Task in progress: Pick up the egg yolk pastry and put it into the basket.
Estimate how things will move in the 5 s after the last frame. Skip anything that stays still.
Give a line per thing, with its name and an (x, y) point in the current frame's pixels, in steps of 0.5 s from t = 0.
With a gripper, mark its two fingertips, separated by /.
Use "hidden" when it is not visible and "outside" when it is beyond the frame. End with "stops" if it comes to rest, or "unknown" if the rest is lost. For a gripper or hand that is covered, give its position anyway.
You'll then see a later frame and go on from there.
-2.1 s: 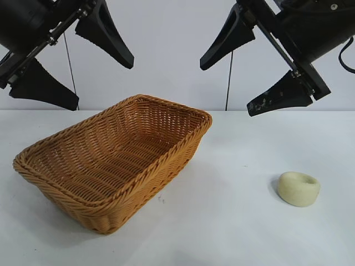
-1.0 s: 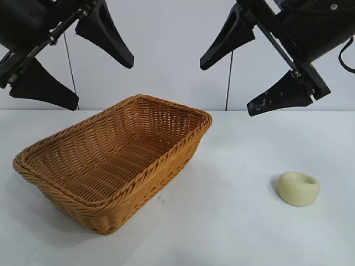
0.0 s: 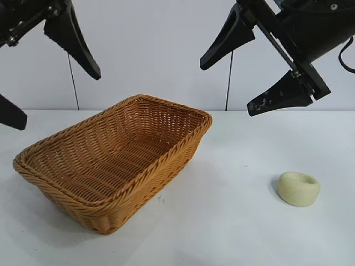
brown wicker basket: (113, 161) (113, 161) (113, 161) (113, 161) (113, 161) (128, 155) (145, 153) (157, 156) (161, 164) (162, 167) (163, 167)
left gripper: (99, 78)/(24, 128) (79, 102)/(3, 155) (85, 143)/(15, 194) (91, 171)/(32, 220) (90, 181)/(38, 228) (77, 177)/(60, 200) (78, 161)/(67, 171) (81, 153)/(62, 147) (86, 167)/(68, 160) (106, 165)/(59, 173) (107, 109)/(49, 122)

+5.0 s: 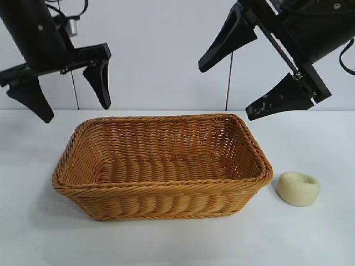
pale yellow egg yolk pastry: (298, 189) (298, 189) (298, 189) (298, 189) (298, 189) (298, 189) (298, 189) (298, 189) (298, 189) (298, 189) (298, 180)
left gripper: (107, 109)/(49, 122) (63, 93)/(4, 95) (29, 90)/(0, 92) (1, 72)/(0, 75) outside outside outside outside outside outside outside
right gripper: (200, 70)/(248, 118) (200, 71)/(248, 119) (200, 71)/(248, 119) (200, 71)/(248, 119) (200, 71)/(248, 119) (222, 77)/(274, 116) (273, 92)/(334, 109) (287, 120)/(349, 131) (284, 154)/(343, 168) (279, 177)/(331, 189) (277, 174)/(316, 178)

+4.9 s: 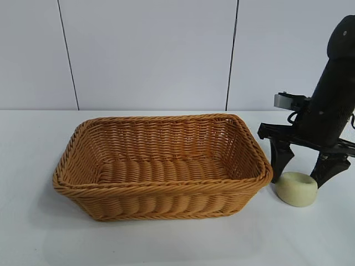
pale yellow egg yolk pastry: (297, 189) (302, 150) (306, 104) (232, 98) (177, 141) (172, 170) stops
right gripper: (274, 182)/(315, 188) (288, 147)/(317, 145) (298, 103)/(319, 95) (225, 97)/(246, 88) (171, 141)/(187, 135) (146, 138)/(199, 141) (185, 101)/(239, 97) (276, 85)/(331, 87) (311, 109)/(347, 111) (331, 125)/(354, 126) outside

